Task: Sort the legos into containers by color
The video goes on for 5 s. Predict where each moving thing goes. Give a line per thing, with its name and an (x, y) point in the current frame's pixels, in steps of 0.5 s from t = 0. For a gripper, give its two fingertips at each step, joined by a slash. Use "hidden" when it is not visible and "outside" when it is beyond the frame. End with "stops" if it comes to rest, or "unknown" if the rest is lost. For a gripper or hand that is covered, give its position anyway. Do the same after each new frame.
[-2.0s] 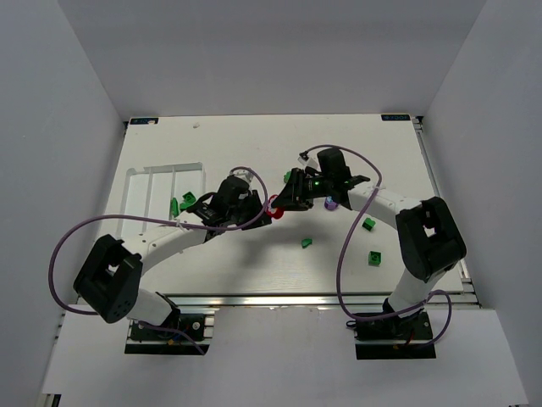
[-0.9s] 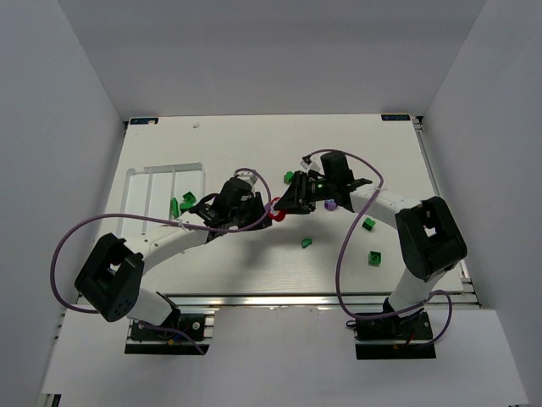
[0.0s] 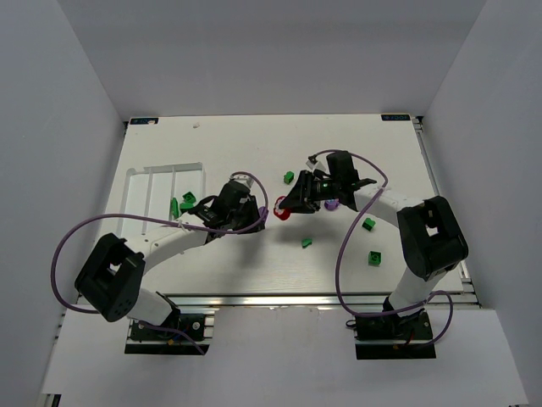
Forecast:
red rounded lego with flower print: (282, 208) (287, 214) (289, 211) (289, 204) (269, 204) (224, 210) (186, 208) (153, 207) (161, 214) (163, 216) hidden
purple rectangular lego: (262, 215) (214, 189) hidden (129, 217) (127, 218) (126, 220) (126, 220) (126, 220) (126, 220) hidden (126, 220)
robot's left gripper: (258, 227)/(263, 226) (206, 200)/(211, 198) (137, 218)/(142, 215) (124, 213)/(130, 210) (122, 213)/(139, 205) (133, 188)/(153, 167) (142, 184)/(157, 159) (141, 188)/(157, 163) (144, 182)/(159, 158) (191, 157)/(191, 156) (268, 187)/(288, 177)
robot's right gripper: (279, 205)/(285, 210) (284, 212)/(290, 214) (286, 209)/(292, 209) (287, 205)/(293, 204) (273, 199)/(278, 196) (203, 203)/(206, 196) (155, 215)/(160, 208) (150, 210)/(156, 203) (151, 217)/(159, 204) (239, 160)/(239, 160) (347, 171)/(366, 157)

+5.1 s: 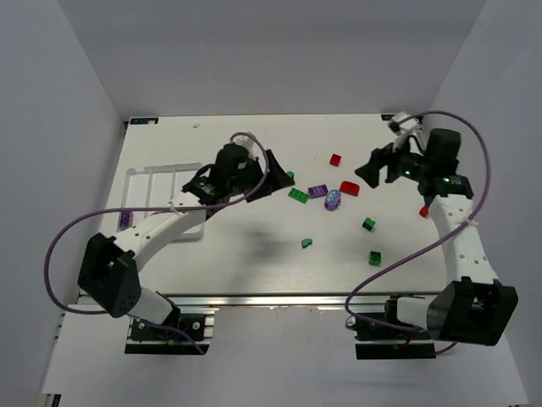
purple oval lego with blue print: (333, 199) (333, 199) hidden hidden hidden hidden hidden hidden (157, 203) (141, 194) (138, 192)
robot's left gripper: (271, 190)/(292, 182) (309, 196)/(331, 197) (311, 209)/(330, 214) (322, 202)/(341, 207) (329, 197)/(341, 200) (324, 202)/(336, 206) (274, 192)/(288, 193) (171, 188)/(185, 183) (146, 201)/(159, 195) (131, 194)/(143, 187) (128, 195)/(144, 186)
robot's right gripper: (354, 170)/(373, 157) (379, 188)/(398, 179) (380, 188)/(398, 180) (379, 190)/(397, 182) (378, 192)/(397, 184) (380, 189)/(396, 181) (384, 175)/(385, 175) (361, 191)/(362, 190) (354, 195)/(355, 194) (351, 204)/(353, 202) (351, 205)/(354, 202)

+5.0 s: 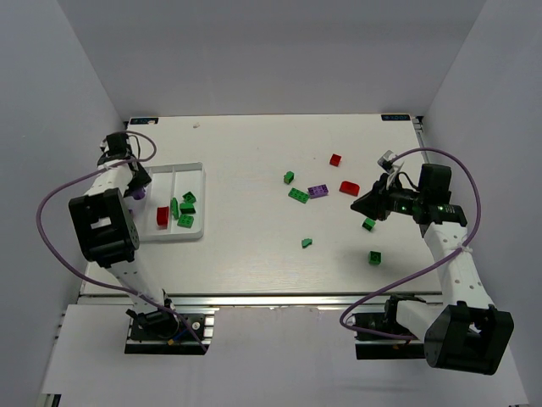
purple lego with orange marking: (318, 191) (318, 191) (318, 191) (318, 191) (318, 191) hidden hidden hidden hidden hidden (136, 217)
robot's left gripper: (129, 194)/(143, 186) (127, 190)/(148, 174) (181, 170)/(192, 163) (286, 183)/(300, 191) (317, 179)/(327, 193) (315, 182)/(325, 197) (315, 186)/(320, 193) (309, 179)/(315, 186) (192, 178)/(203, 178) (137, 211)/(148, 209) (128, 217)/(138, 213)
robot's right gripper: (351, 205)/(354, 202) (347, 212)/(358, 198) (347, 217)/(360, 198) (358, 197)/(369, 185) (368, 187)/(383, 175) (367, 186)/(382, 175) (367, 185)/(382, 174) (368, 185)/(382, 173) (369, 185)/(382, 173) (367, 187)/(380, 176) (365, 192)/(377, 181)

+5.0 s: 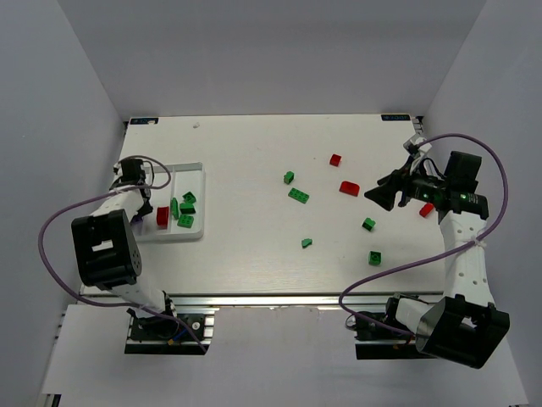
long red lego: (429, 207) (429, 207) (429, 207) (429, 207) (429, 207) (429, 207) (428, 206) (411, 202) (348, 189) (285, 176) (218, 178)
robot's left gripper: (129, 219)/(138, 215) (122, 216)/(140, 210) (132, 187)/(145, 179) (158, 194)/(180, 182) (165, 198)/(186, 185) (162, 198)/(182, 184) (163, 200)/(183, 186) (161, 200)/(182, 186) (149, 183)/(172, 170) (136, 175)/(161, 162) (125, 190)/(149, 174)
robot's right gripper: (365, 192)/(377, 181) (364, 194)/(377, 182) (358, 196)/(372, 185) (401, 191)/(429, 192) (412, 199)/(436, 206) (412, 205)/(435, 214) (415, 201)/(434, 208) (419, 204)/(426, 207) (390, 177)/(397, 177) (282, 172)/(286, 167) (194, 187)/(197, 184)

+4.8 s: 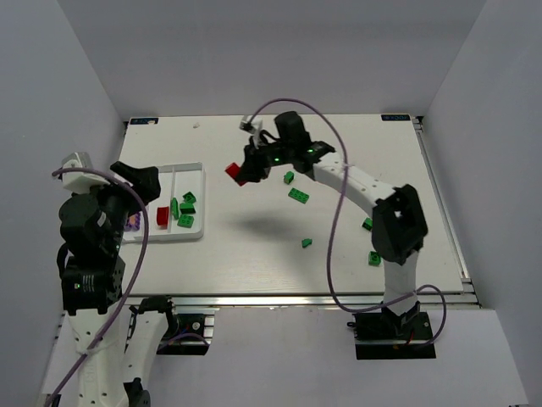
long red lego: (236, 174) (181, 186) (162, 190) (162, 189) (159, 195) (161, 192) hidden (162, 191) stops
robot's left gripper: (129, 180)/(154, 166) (125, 195)/(149, 179) (124, 205)/(147, 187) (122, 207)/(144, 189) (122, 207)/(144, 189) (146, 195)/(151, 191) (180, 187)/(192, 176) (248, 192)/(272, 182) (267, 179)/(290, 184) (280, 171)/(299, 177) (282, 173)/(294, 177)
robot's right gripper: (235, 178)/(237, 174) (175, 193)/(178, 189) (158, 193)/(163, 190) (160, 190)/(165, 186) (155, 195)/(166, 188) (160, 193)/(170, 183) (282, 122)/(287, 116) (350, 166)/(367, 157) (363, 184)/(369, 178) (361, 189)/(368, 182) (360, 197)/(368, 190)

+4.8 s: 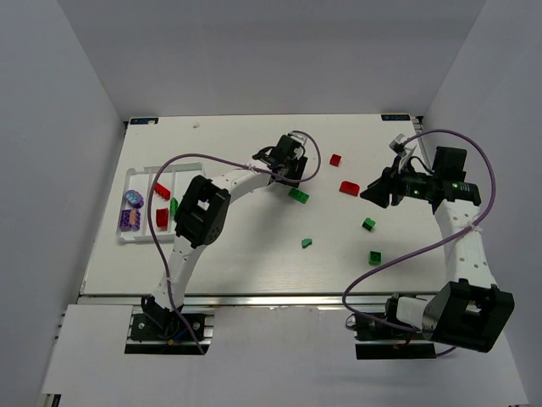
small green lego: hidden (289, 177) hidden hidden hidden (181, 189) (179, 190) hidden hidden hidden (179, 192)
small green lego: (368, 224) (368, 224) (368, 224) (368, 224) (368, 224) (368, 224) (368, 224) (368, 224) hidden hidden (255, 192)
robot's left gripper: (278, 175)/(295, 181) (287, 171)/(294, 174) (281, 178)/(292, 182) (273, 182)/(280, 183) (181, 172)/(188, 171) (175, 189)/(187, 186) (164, 176)/(189, 167) (167, 193)/(191, 180) (166, 201)/(190, 188) (166, 202)/(190, 188) (154, 183)/(178, 169)
robot's right gripper: (360, 193)/(367, 186) (360, 197)/(368, 190) (360, 198)/(368, 190) (358, 204)/(371, 191) (361, 206)/(361, 206) (360, 215)/(370, 206) (365, 226)/(381, 208) (365, 227)/(378, 214) (365, 228)/(376, 219) (365, 227)/(370, 223) (290, 200)/(291, 193)

